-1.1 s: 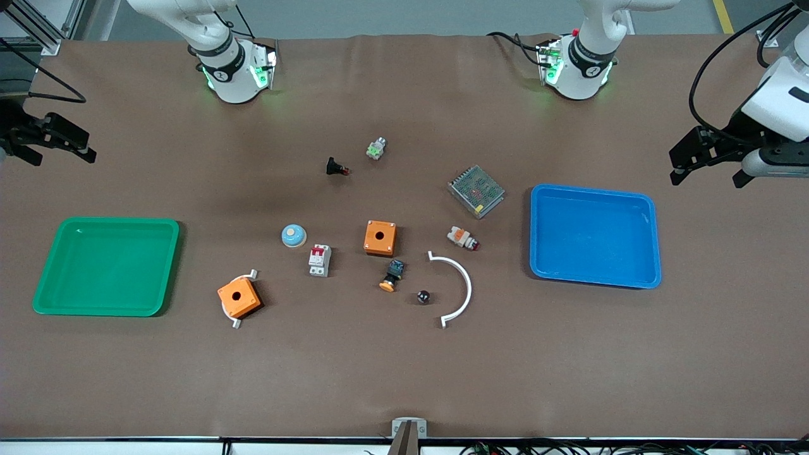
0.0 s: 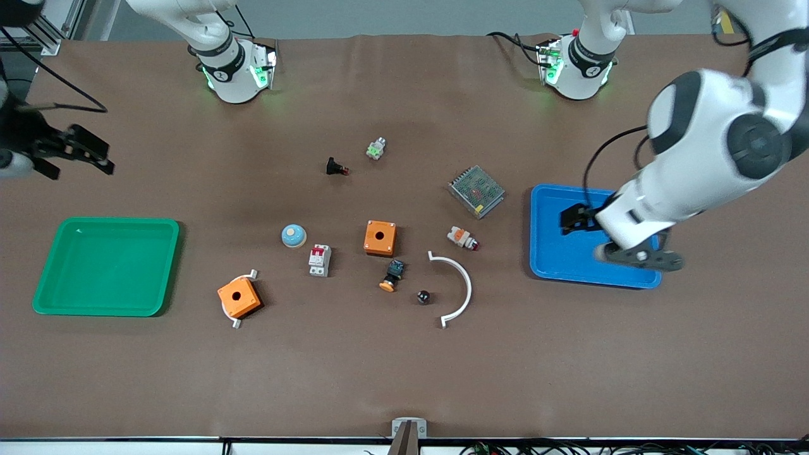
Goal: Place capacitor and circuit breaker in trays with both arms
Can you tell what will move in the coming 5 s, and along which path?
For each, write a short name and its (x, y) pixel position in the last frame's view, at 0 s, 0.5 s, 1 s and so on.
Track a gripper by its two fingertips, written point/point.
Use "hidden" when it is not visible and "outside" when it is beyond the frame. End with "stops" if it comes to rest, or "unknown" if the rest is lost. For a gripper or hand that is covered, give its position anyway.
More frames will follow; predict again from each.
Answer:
white and red circuit breaker: (320, 260) (320, 260) (320, 260) (320, 260) (320, 260) (318, 261) (287, 261) (192, 258) (130, 257) stops
robot's left gripper: (565, 231)/(608, 238) (468, 267)/(506, 275) (417, 283)/(452, 288) (406, 298)/(440, 301) (407, 299)/(433, 301) (411, 297)/(430, 299) (416, 301)/(434, 302) (416, 303)/(429, 304) (455, 309)/(469, 308) (546, 280)/(560, 278) (572, 261)/(585, 260)
robot's right gripper: (60, 175)/(111, 170) (161, 223)/(206, 220) (237, 249)/(276, 247) (284, 259)/(315, 259) (302, 263)/(331, 263) (312, 264)/(326, 264) (289, 263)/(304, 263) (175, 263)/(192, 260) (111, 265)/(127, 260) (112, 263)/(126, 257) (117, 263)/(131, 257)

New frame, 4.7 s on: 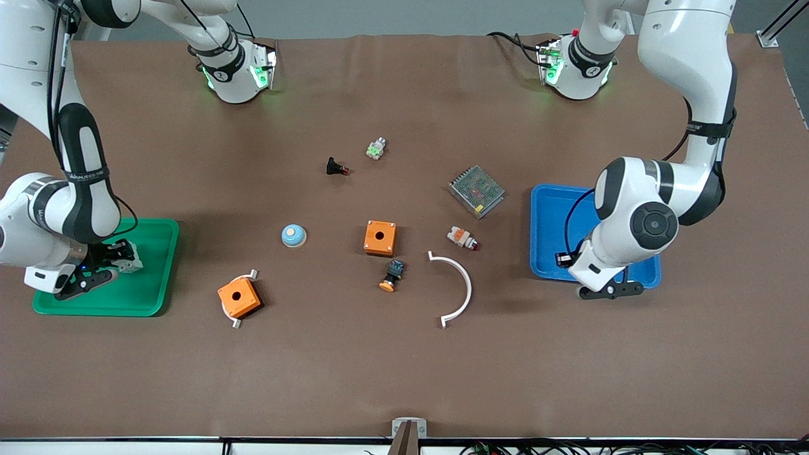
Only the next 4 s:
robot's left gripper: (565, 266)/(578, 265) (568, 255)/(580, 254) (565, 254)/(582, 253) (564, 267)/(601, 265) (585, 265)/(626, 263) (635, 236)/(680, 233) (651, 208)/(704, 210) (661, 192)/(717, 196) (670, 189)/(728, 193)
robot's right gripper: (116, 263)/(130, 257) (116, 265)/(134, 256) (89, 270)/(122, 253) (78, 224)/(116, 219) (44, 192)/(92, 189) (44, 193)/(96, 187) (56, 189)/(107, 185) (44, 173)/(95, 172) (48, 163)/(98, 163)

